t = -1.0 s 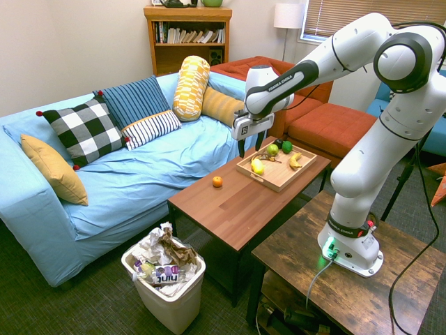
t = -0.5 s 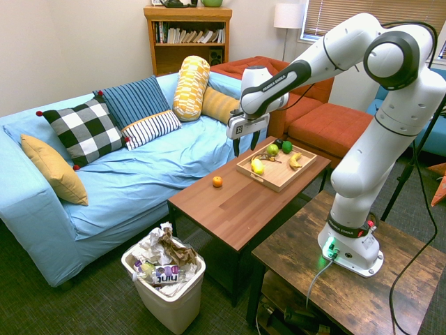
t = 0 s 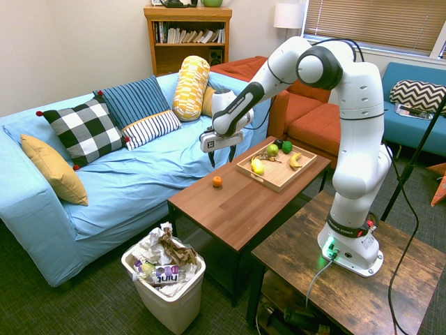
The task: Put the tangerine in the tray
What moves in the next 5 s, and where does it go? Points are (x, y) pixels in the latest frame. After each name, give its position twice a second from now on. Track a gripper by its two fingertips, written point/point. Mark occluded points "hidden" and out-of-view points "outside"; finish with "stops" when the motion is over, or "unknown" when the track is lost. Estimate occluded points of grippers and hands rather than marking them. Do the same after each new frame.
small orange tangerine: (217, 181) (217, 181) (217, 181) (217, 181) (217, 180) (221, 169) (243, 152) (270, 155) (275, 162) (273, 167) (273, 168)
robot gripper: (214, 167)/(231, 162) (209, 176)/(226, 171) (210, 182)/(226, 177) (211, 184)/(224, 180) (212, 183)/(222, 180) (218, 171)/(225, 169) (240, 153)/(247, 152) (266, 156)/(274, 156) (271, 163)/(279, 162) (269, 167)/(277, 166) (269, 169)/(277, 167)

